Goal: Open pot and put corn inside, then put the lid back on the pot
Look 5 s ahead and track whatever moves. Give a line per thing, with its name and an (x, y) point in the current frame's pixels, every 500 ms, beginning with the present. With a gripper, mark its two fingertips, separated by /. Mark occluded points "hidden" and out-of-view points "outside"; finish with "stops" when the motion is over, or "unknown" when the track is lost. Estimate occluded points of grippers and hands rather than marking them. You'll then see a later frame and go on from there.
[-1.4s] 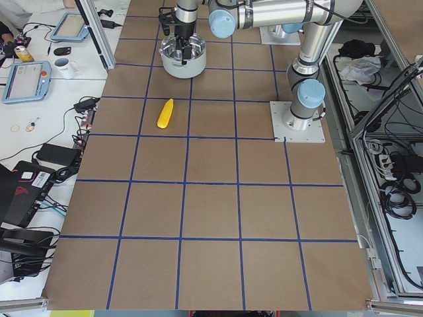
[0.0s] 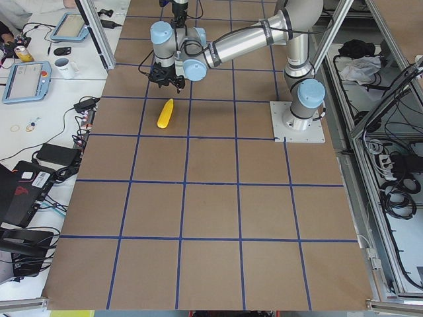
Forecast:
yellow corn cob: (165, 114) (165, 114) (165, 114) (165, 114) (165, 114) (164, 111) (164, 103) (166, 88) (171, 56) (175, 35) (177, 40)
glass pot lid: (183, 45) (183, 45) (183, 45) (184, 44) (185, 42) (186, 23) (188, 10) hidden hidden hidden hidden
robot's left gripper: (179, 94)/(162, 89) (177, 104)/(161, 100) (176, 112)/(159, 109) (176, 116)/(159, 113) (174, 119)/(158, 116) (169, 119)/(163, 118) (169, 111)/(162, 110) (171, 84)/(164, 82) (174, 53)/(167, 50) (178, 40)/(172, 38) (182, 45)/(177, 43)
robot's right gripper: (174, 42)/(181, 34) (175, 45)/(182, 38) (176, 46)/(181, 41) (178, 46)/(182, 42) (180, 42)/(183, 37) (181, 27)/(184, 23) (185, 1)/outside outside stops

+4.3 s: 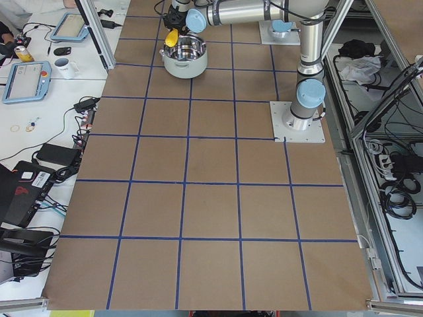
yellow corn cob: (174, 34) (177, 39) (179, 44) (182, 48) (186, 52) (190, 55) stops
glass pot lid: hidden hidden hidden hidden hidden hidden hidden hidden (184, 35) (183, 41) (183, 43)
robot's left gripper: (176, 41)/(170, 39) (182, 43)/(176, 41) (184, 48)/(178, 46) (185, 53)/(179, 51) (188, 52)/(174, 46) (185, 44)/(173, 34) (173, 60)/(165, 47) (172, 68)/(168, 55) (177, 64)/(174, 52) (185, 57)/(182, 44) (189, 55)/(187, 42)
robot's right gripper: outside outside outside outside outside outside outside (179, 17)/(182, 14) (178, 32)/(181, 29) (177, 39)/(181, 36) (178, 41)/(181, 38)

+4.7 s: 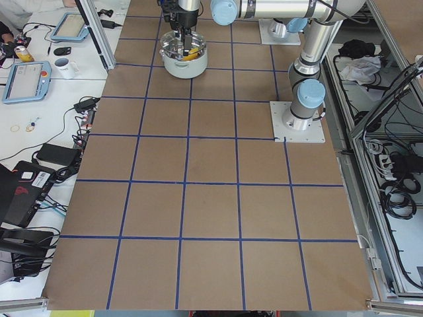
robot's left gripper: (186, 56)/(183, 44) (189, 54)/(188, 42) (189, 54)/(189, 41) (190, 55)/(190, 42) (191, 57)/(191, 44) stops
robot's right gripper: (178, 40)/(181, 37) (178, 41)/(182, 38) (178, 41)/(182, 38) (179, 41)/(183, 38) (179, 42)/(183, 39) (179, 42)/(183, 39) (179, 42)/(183, 39) (179, 42)/(184, 38) (177, 38)/(184, 32) (183, 13)/(187, 6) outside

